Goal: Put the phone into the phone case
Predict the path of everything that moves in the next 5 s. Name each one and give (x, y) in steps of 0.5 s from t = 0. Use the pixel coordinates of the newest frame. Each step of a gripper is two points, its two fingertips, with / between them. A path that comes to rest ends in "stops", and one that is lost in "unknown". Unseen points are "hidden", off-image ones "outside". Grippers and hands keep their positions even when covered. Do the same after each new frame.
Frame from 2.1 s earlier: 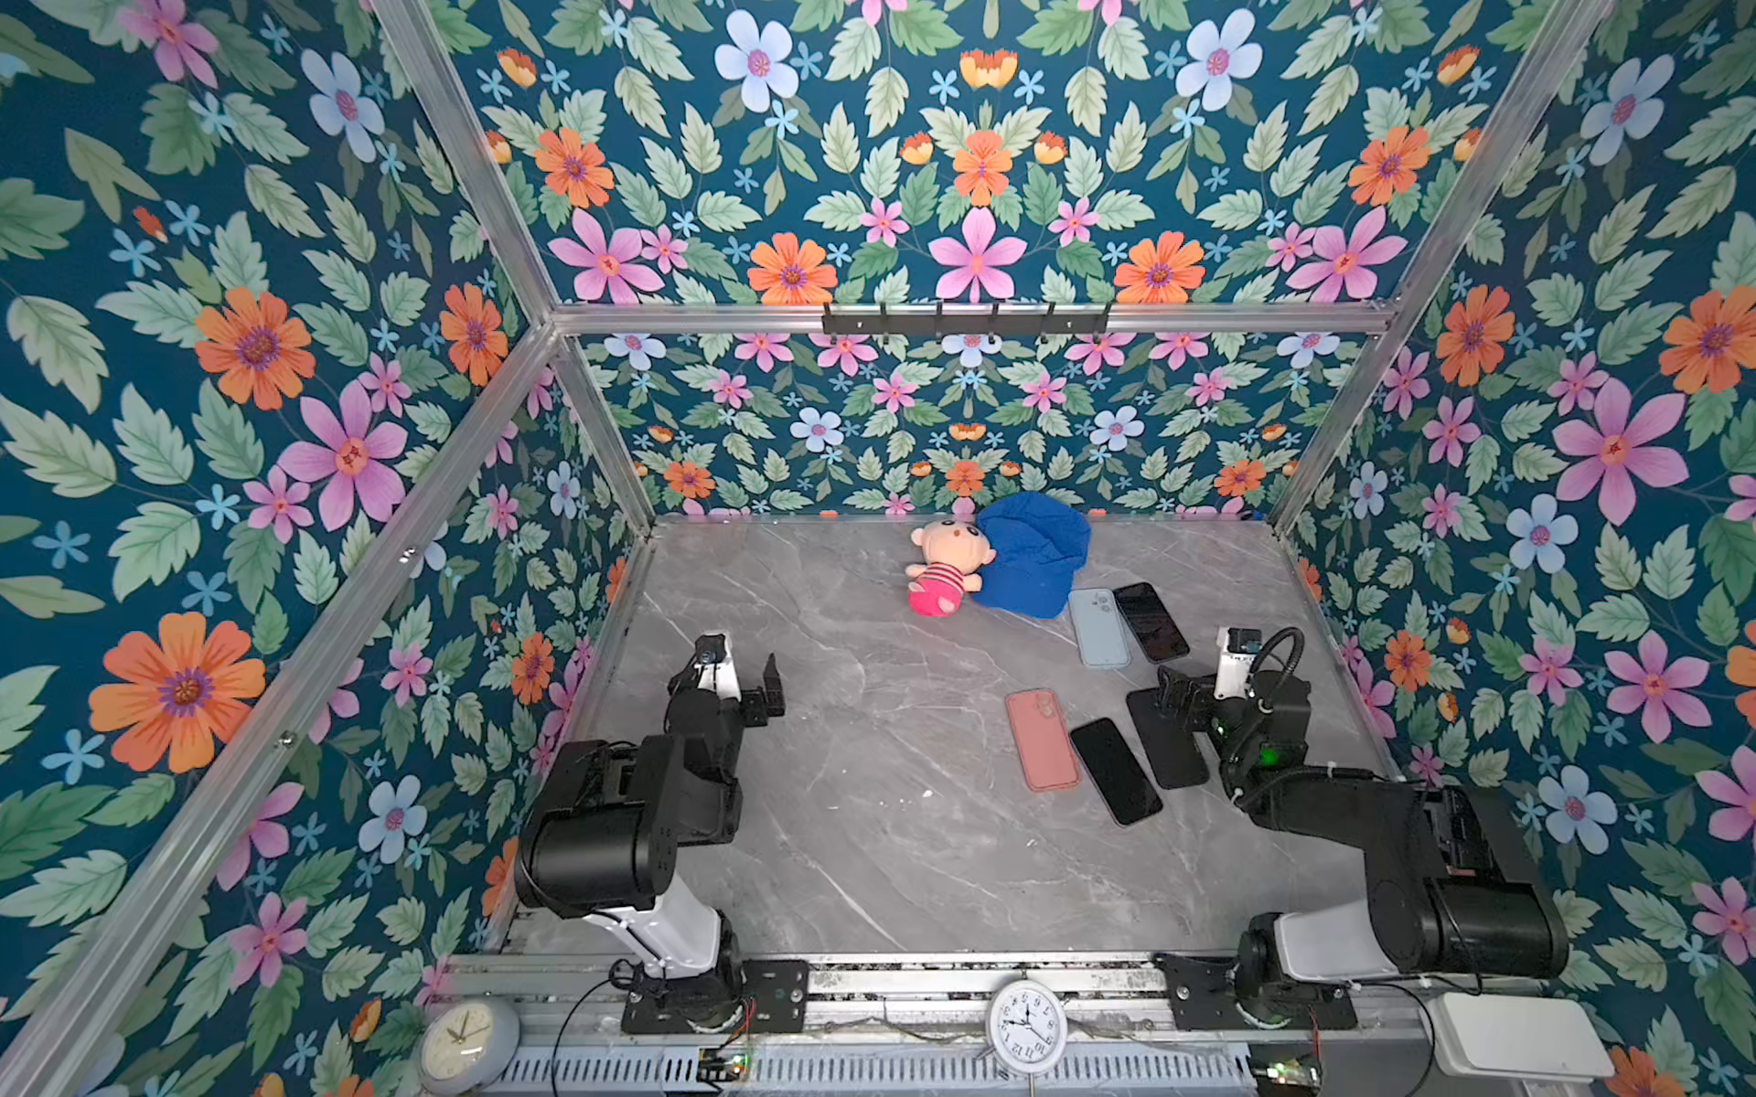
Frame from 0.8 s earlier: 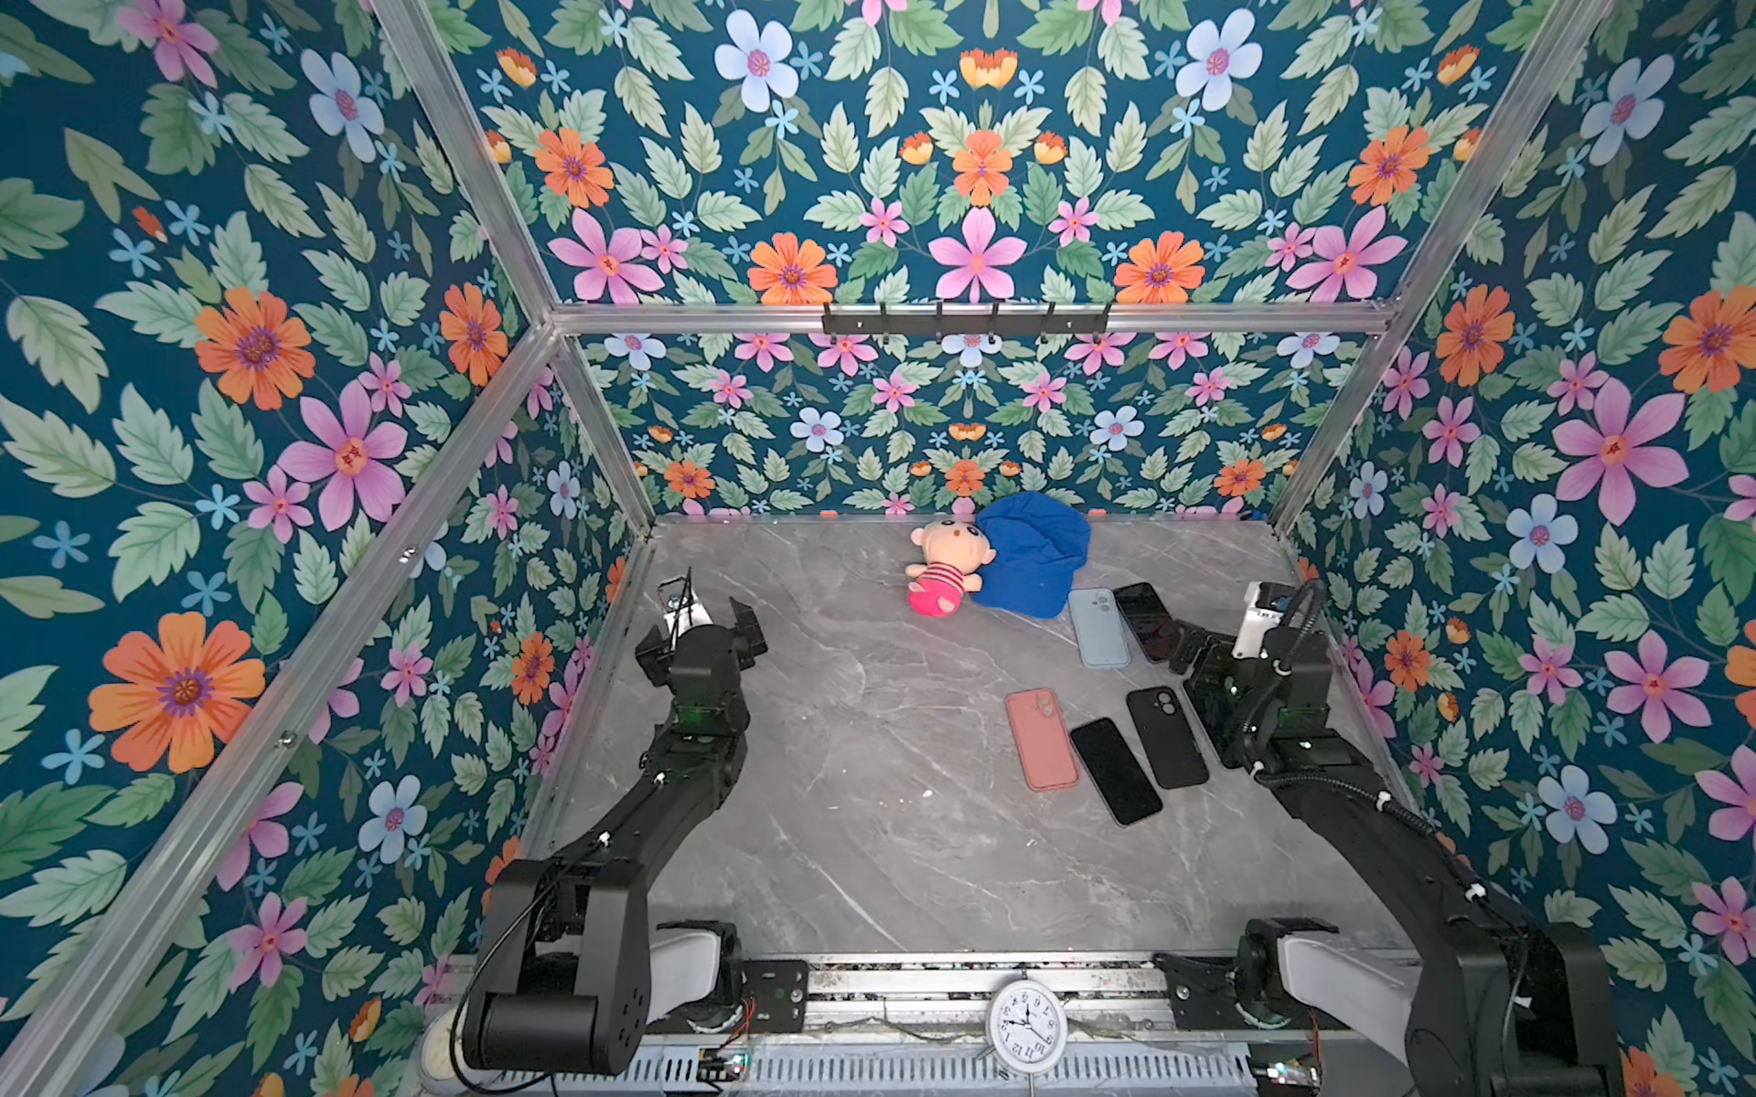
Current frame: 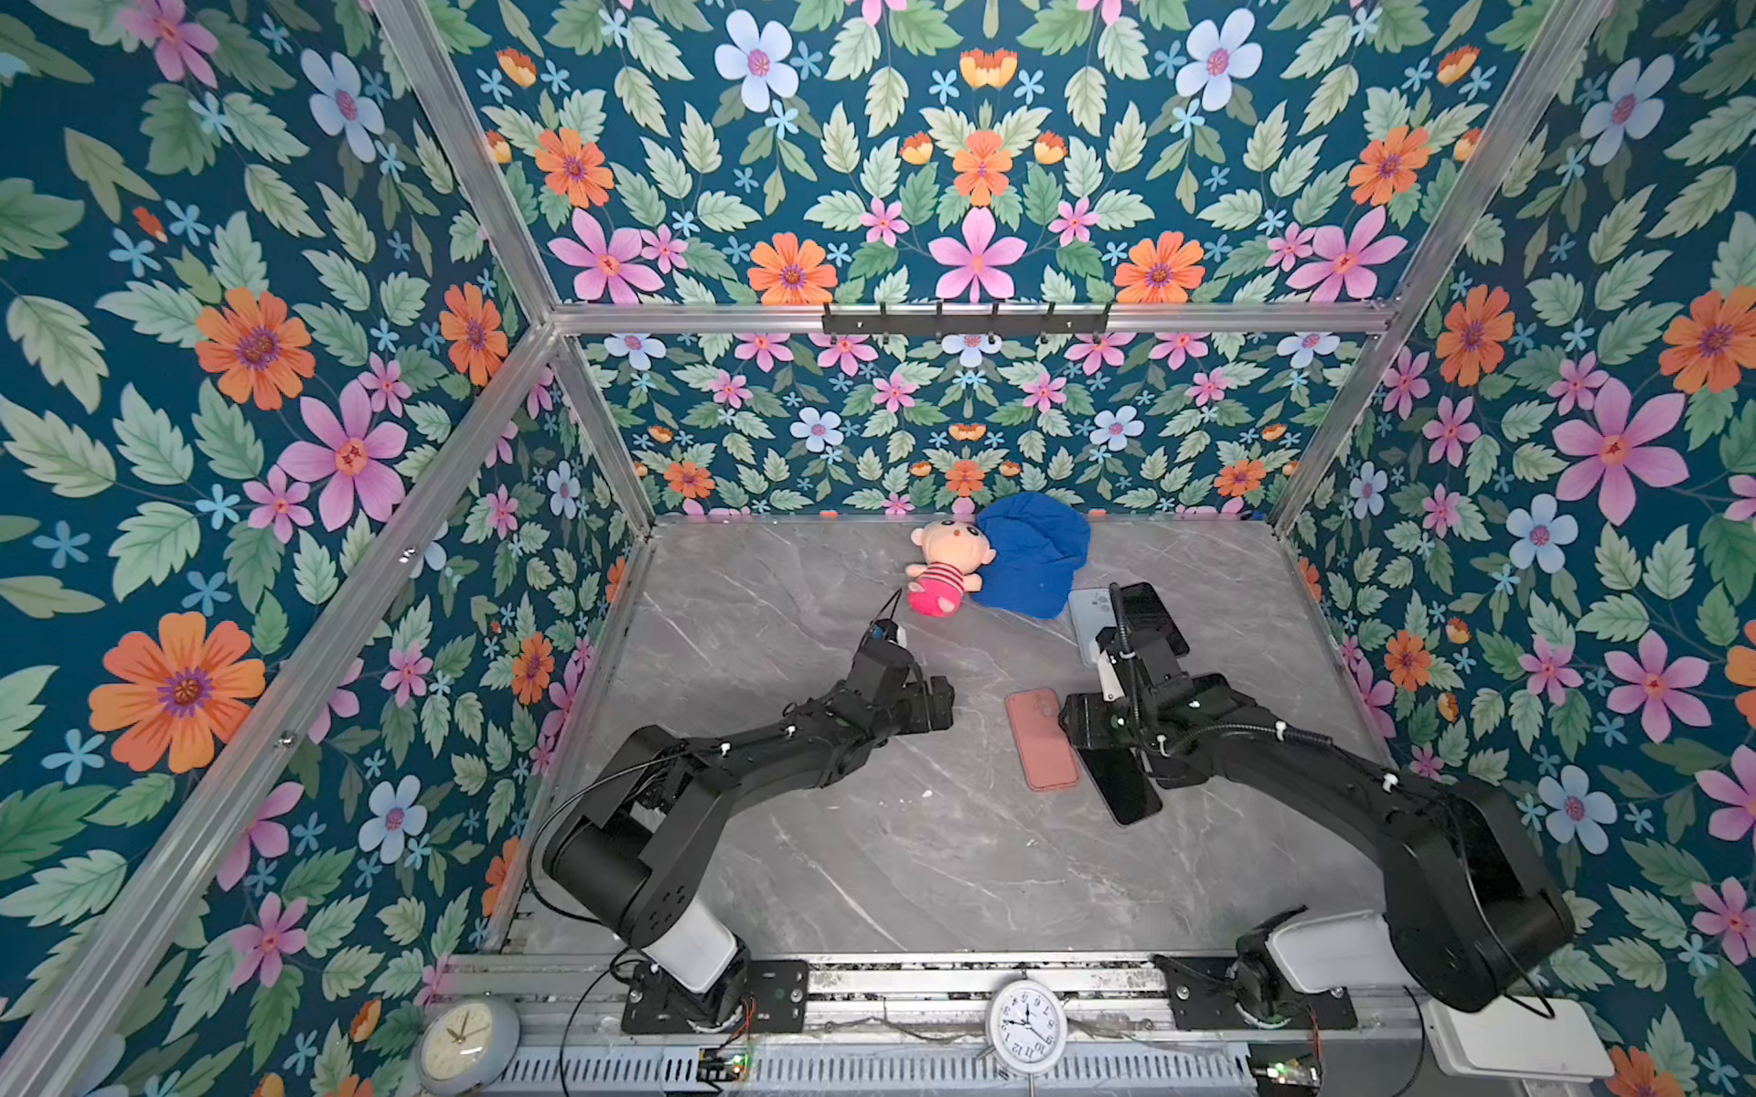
pink phone case: (1043, 738) (1040, 738) (1023, 746) (995, 761) stops
robot's left gripper: (893, 699)/(948, 693) (910, 720)/(962, 714) (918, 724)/(967, 716) (910, 739)/(959, 729) (914, 748)/(957, 737) (939, 733)/(980, 723) (965, 727)/(1010, 718) stops
robot's right gripper: (1061, 720)/(1106, 718) (1052, 723)/(1068, 723) (1042, 735)/(1047, 735) (1013, 757)/(1018, 757) (1000, 764)/(1010, 763) (1048, 744)/(1081, 740) (1090, 776)/(1148, 777) (1087, 781)/(1147, 784) (1086, 780)/(1150, 783) (1090, 779)/(1143, 780) (1075, 777)/(1122, 774)

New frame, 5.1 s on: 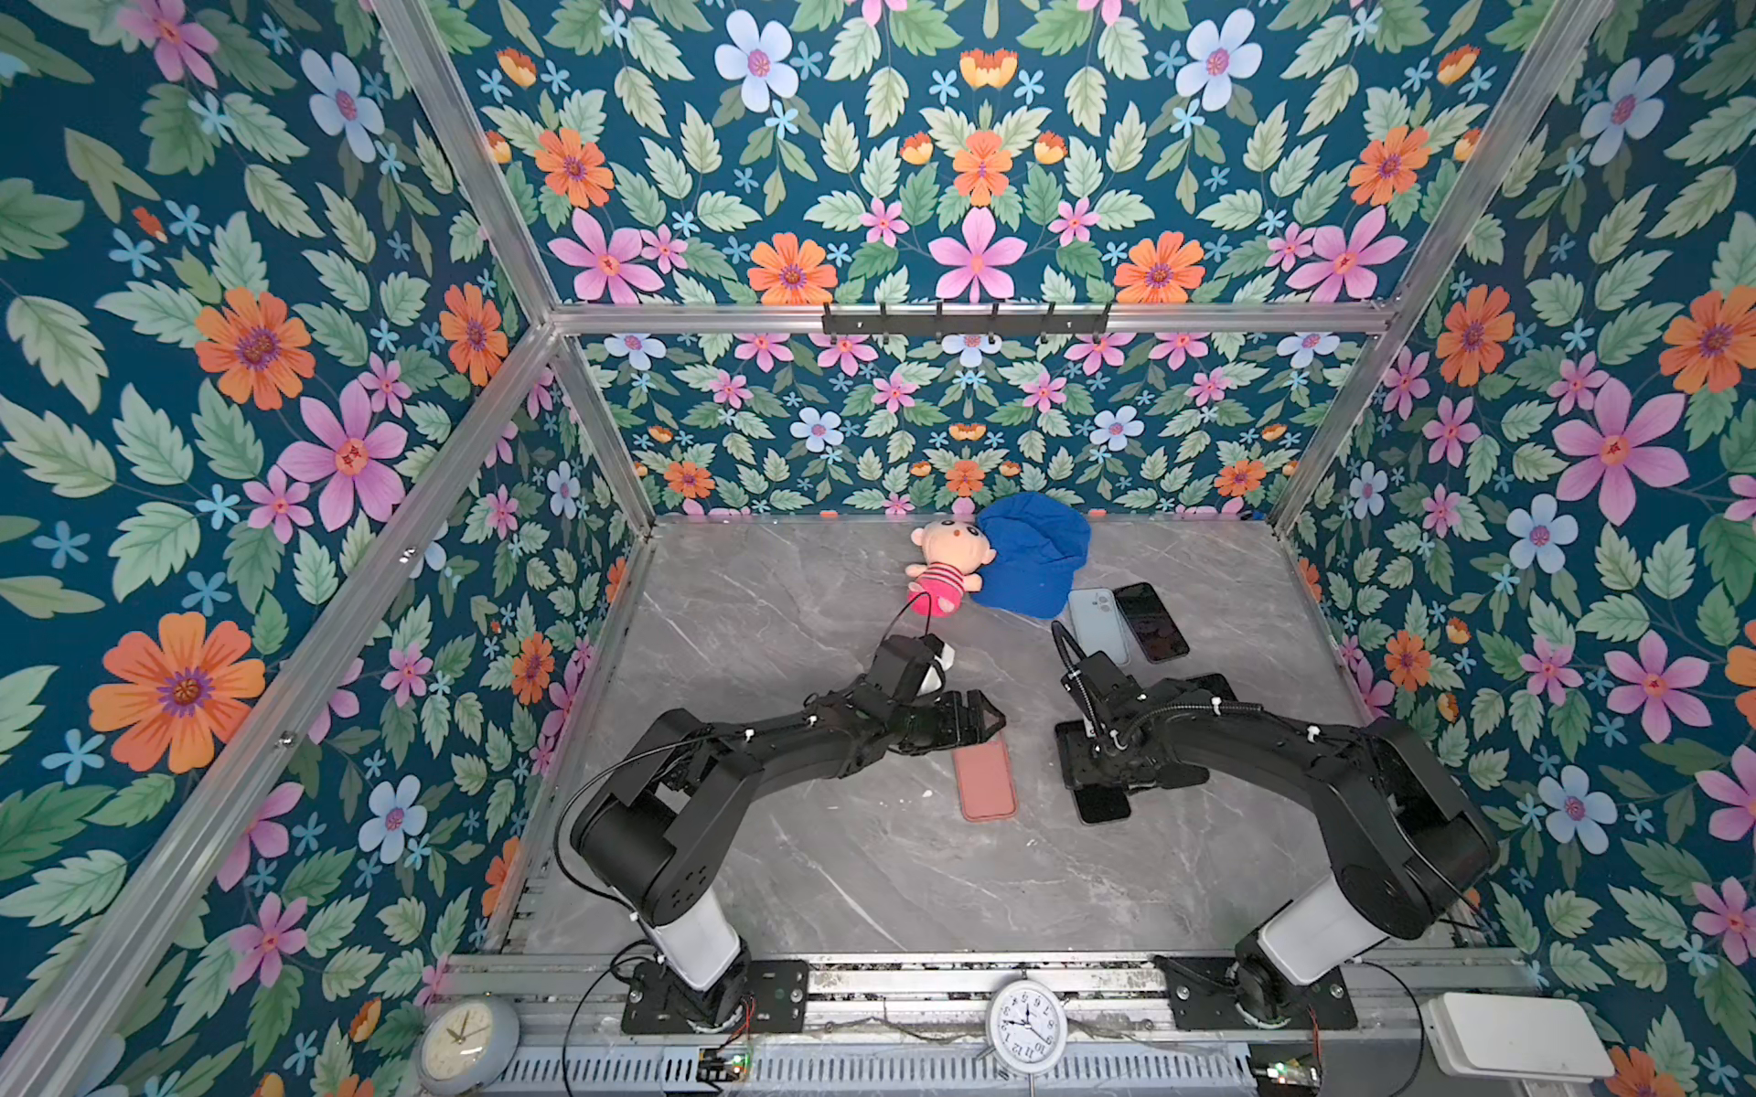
black phone: (1092, 771) (1043, 757) (1034, 760) (1026, 762) (1018, 765) (1016, 763) (1014, 760) (1014, 743) (1019, 712) (1023, 699) (1023, 697)
robot's left gripper: (957, 730)/(1001, 721) (929, 725)/(971, 712) (918, 731)/(958, 717) (951, 722)/(975, 711) (974, 724)/(987, 717) (982, 726)/(986, 723) (983, 730)/(985, 729) (979, 711)/(981, 710) (975, 686)/(976, 685) stops
robot's right gripper: (1066, 776)/(1113, 772) (1017, 767)/(1060, 756) (992, 766)/(1033, 754) (993, 773)/(1033, 760) (995, 773)/(1035, 760) (993, 768)/(1033, 756) (989, 763)/(1038, 745) (1008, 759)/(1055, 771) (1051, 743)/(1065, 777) (1055, 733)/(1062, 755) (1049, 717)/(1052, 734)

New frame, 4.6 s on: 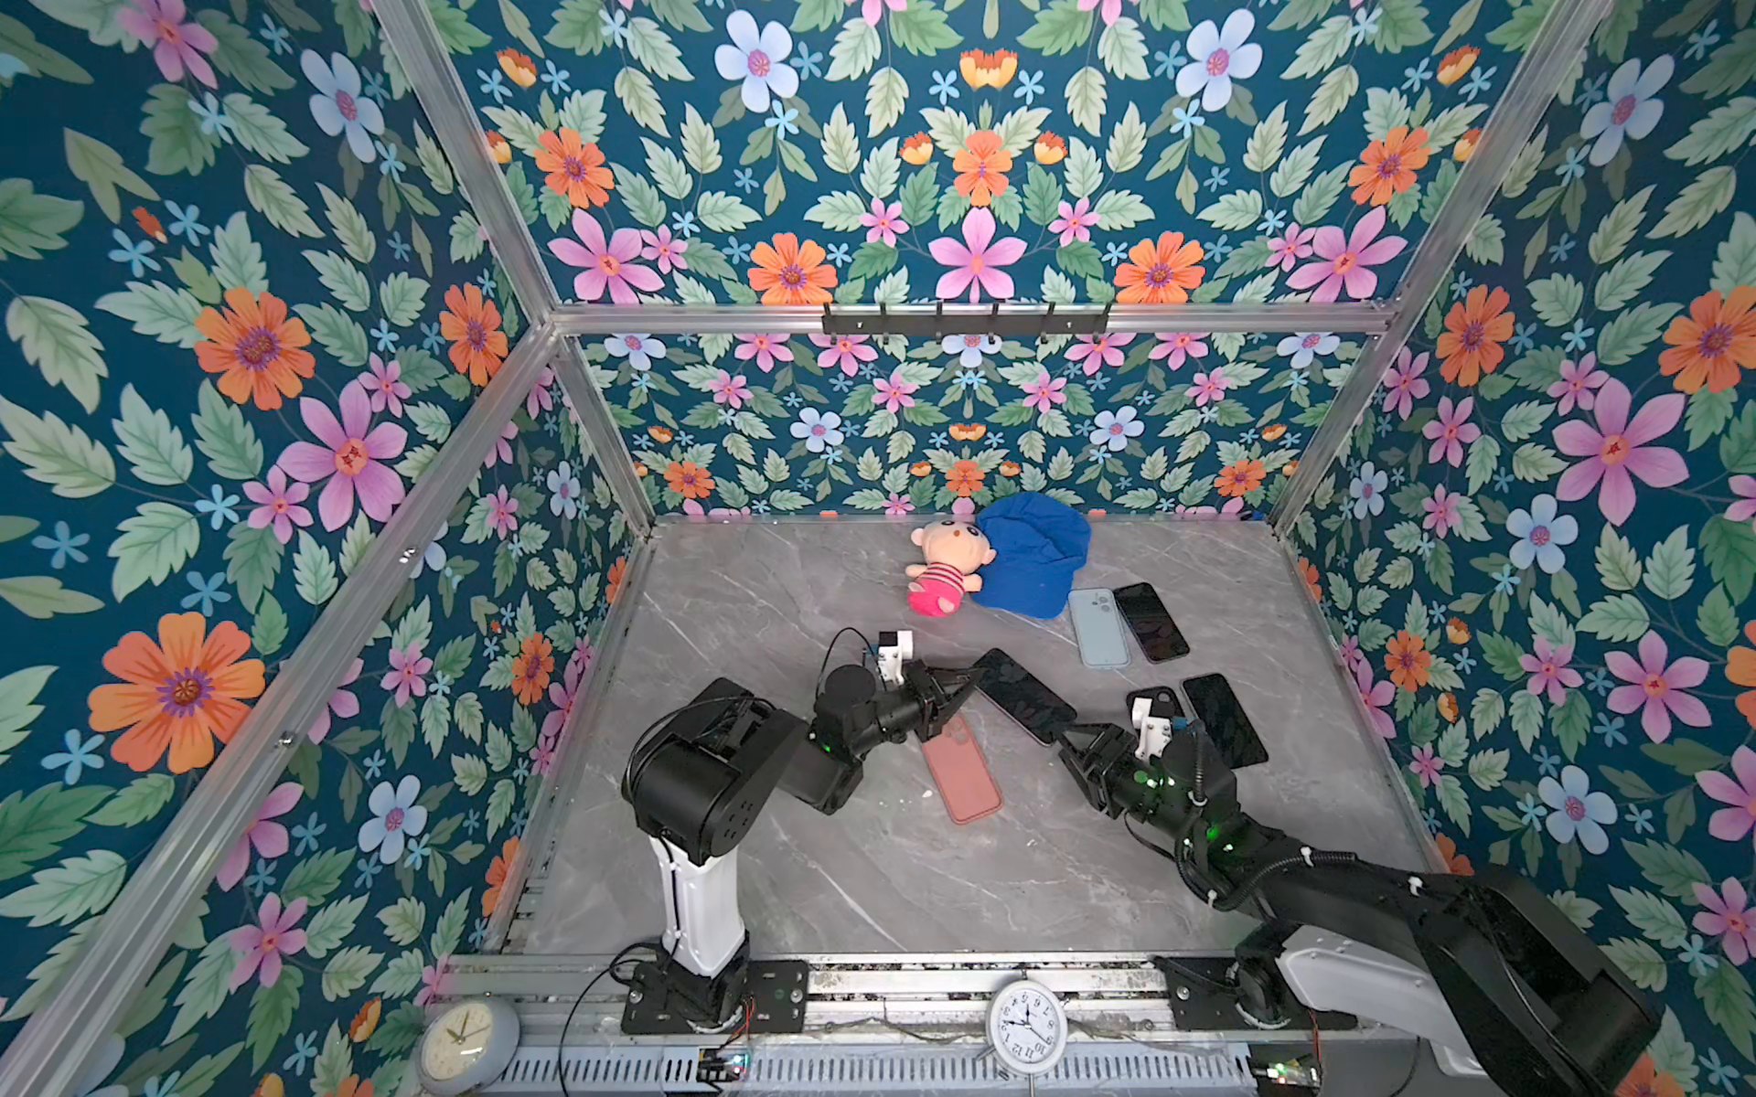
black phone: (1023, 697) (1023, 697) (1022, 694) (1021, 691) (1026, 691) (1026, 699) (1025, 710) (1023, 721) (1023, 730) stops
robot's left gripper: (977, 674)/(977, 673) (977, 675)/(977, 673) (973, 673)/(973, 671) (974, 675)/(974, 673) (979, 676)/(979, 674) (973, 698)/(978, 684) (947, 684)/(967, 679) (920, 708)/(944, 713) (936, 713)/(953, 720) (935, 721)/(938, 722) (918, 733)/(921, 734)

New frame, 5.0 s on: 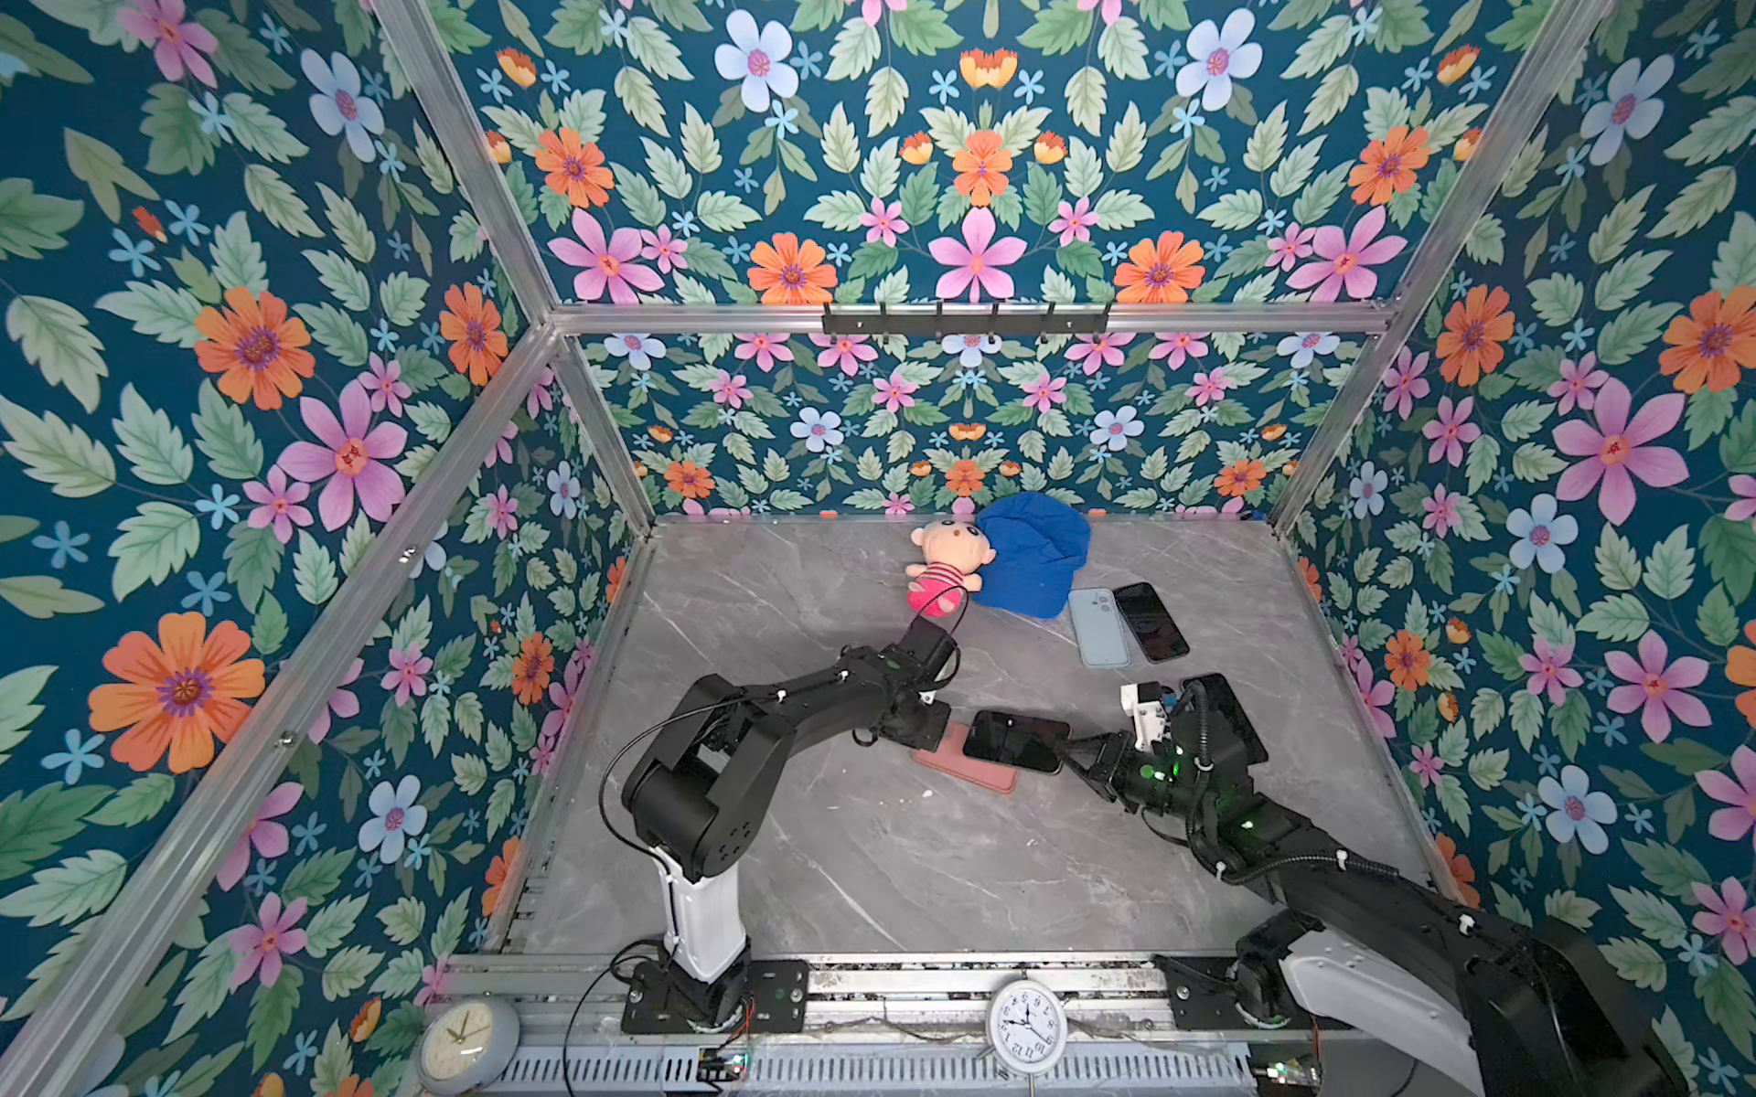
black phone: (1015, 740) (993, 746) (985, 749) (977, 749) (973, 753) stops
robot's right gripper: (1054, 748)/(1056, 749) (1032, 750)/(1033, 752) (1023, 755)/(1025, 756) (1017, 758)/(1019, 760) (1008, 760)/(1015, 769) (1001, 766)/(1009, 776) (990, 767)/(997, 776) (980, 762)/(988, 771) stops

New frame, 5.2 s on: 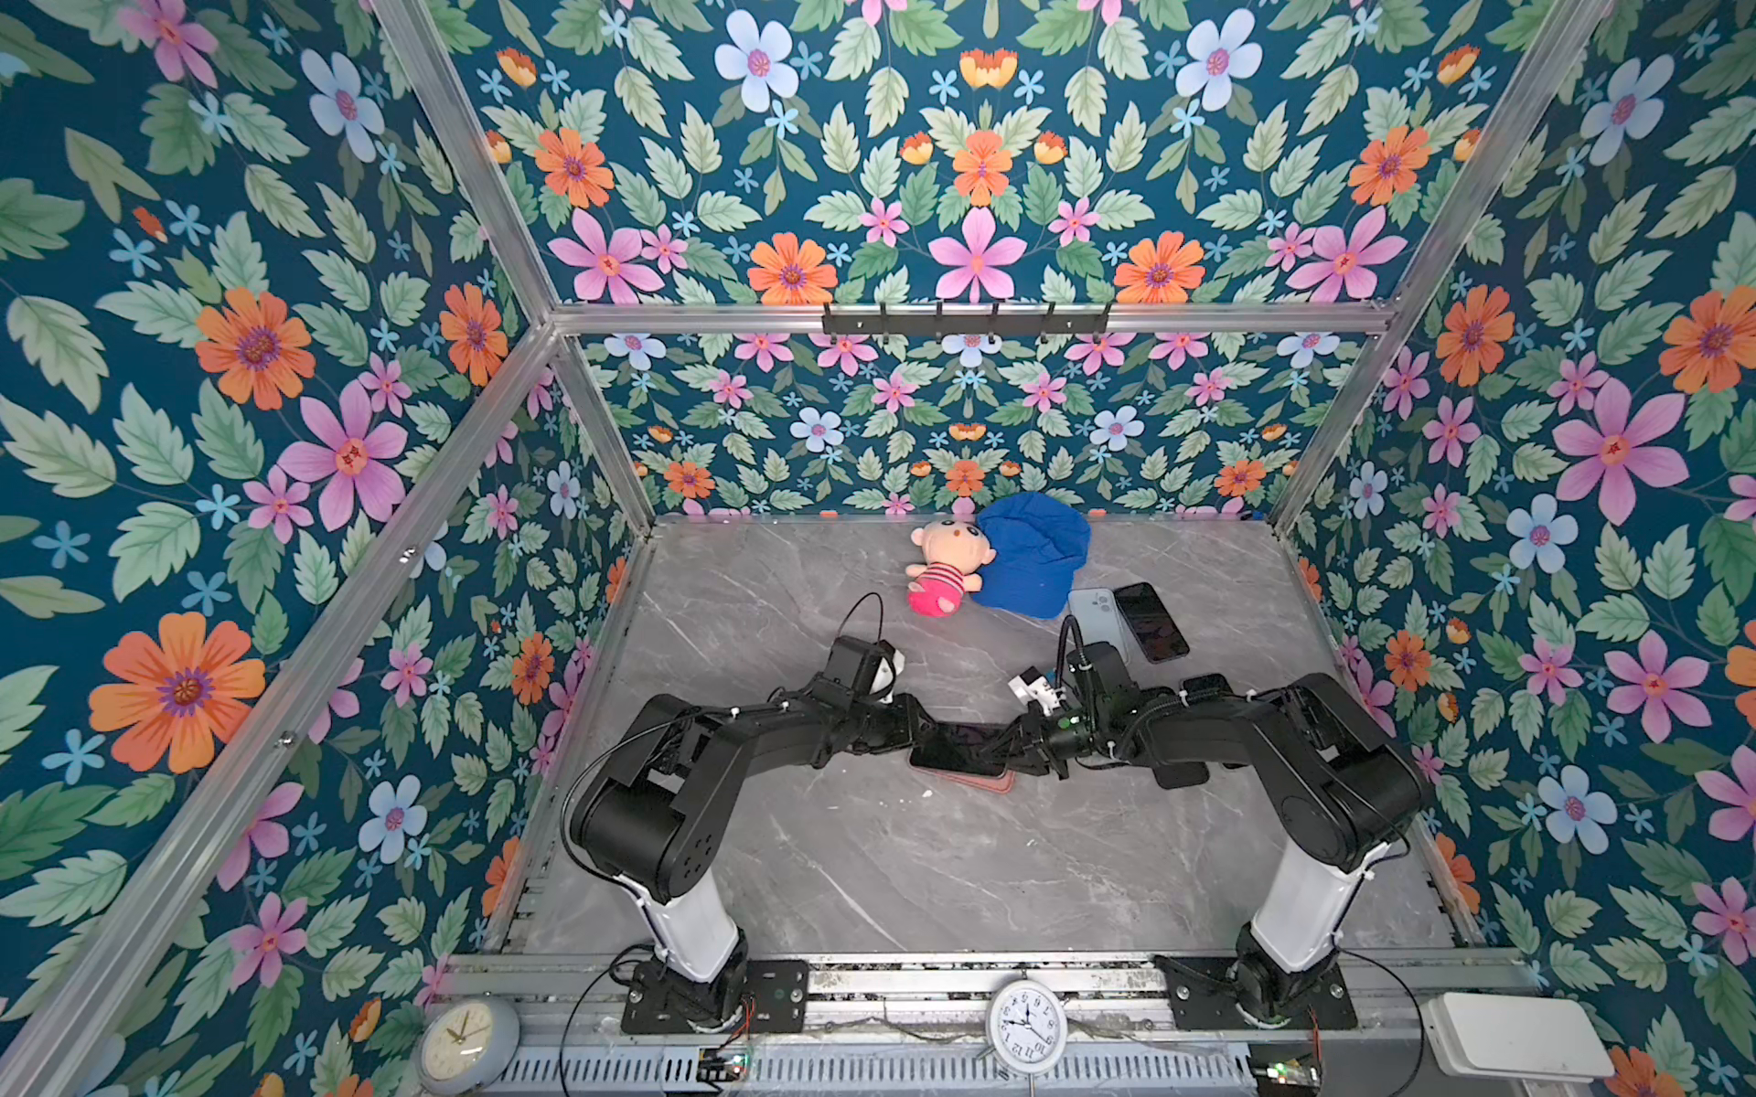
robot's left gripper: (919, 733)/(937, 729) (921, 734)/(938, 729) (920, 734)/(937, 730) (914, 748)/(932, 743) (917, 750)/(935, 745) (919, 752)/(937, 748) (919, 755)/(937, 750) (921, 752)/(939, 748) (909, 752)/(932, 747) (906, 774)/(935, 767) (935, 782)/(960, 774)
robot's right gripper: (983, 760)/(985, 762) (989, 760)/(1003, 774) (999, 768)/(1021, 784) (1008, 787)/(1029, 797) (1001, 786)/(1017, 793) (1004, 782)/(1018, 787) (1010, 793)/(1025, 798) (1007, 799)/(1016, 802) (998, 803)/(1013, 807) (1003, 764)/(1035, 769) (992, 766)/(1021, 771)

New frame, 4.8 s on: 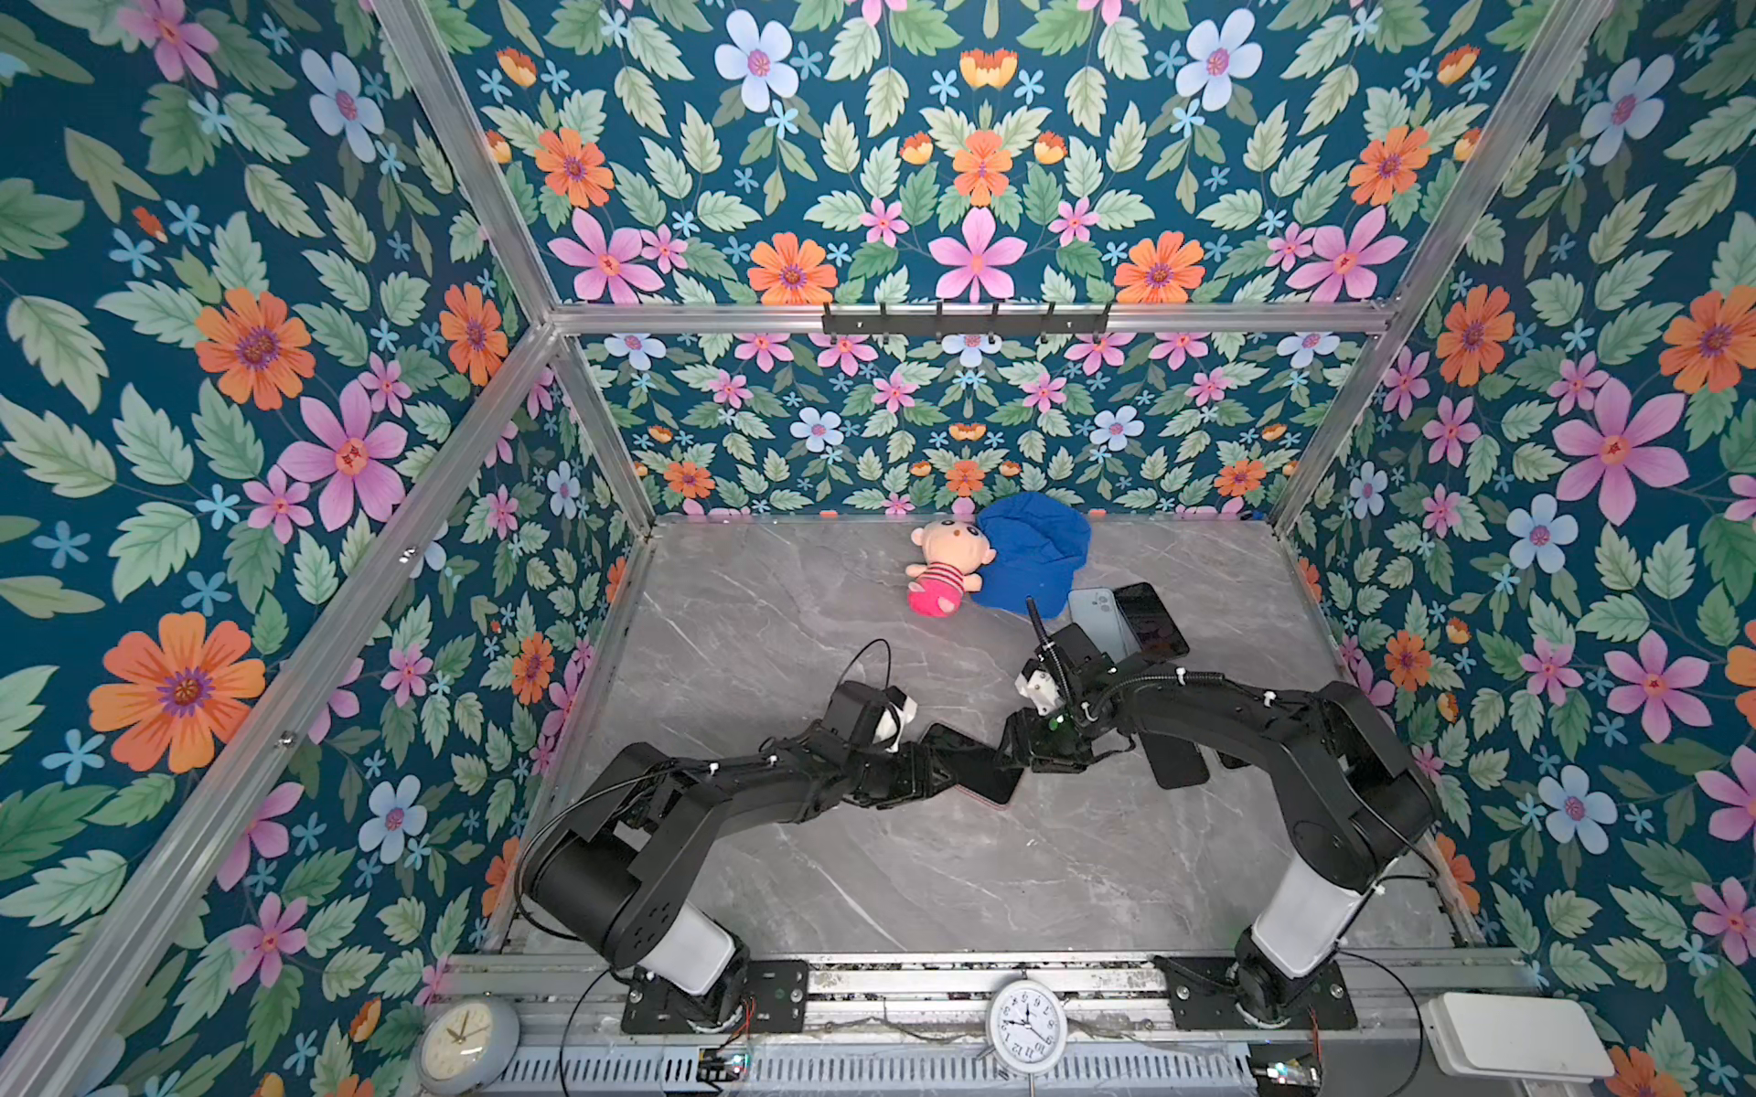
robot's left gripper: (927, 787)/(954, 780) (948, 769)/(969, 762) (945, 759)/(965, 753) (948, 753)/(968, 745) (945, 752)/(964, 746) (943, 752)/(961, 747) (931, 775)/(946, 769) (943, 781)/(954, 775) stops
robot's right gripper: (997, 762)/(1030, 767) (988, 782)/(1012, 786) (986, 773)/(1012, 778) (991, 753)/(1016, 758) (989, 780)/(1012, 784) (979, 790)/(1001, 795) (987, 769)/(1011, 774) (989, 764)/(1024, 772) (990, 769)/(1026, 778) (987, 771)/(1022, 780) (982, 777)/(1011, 785)

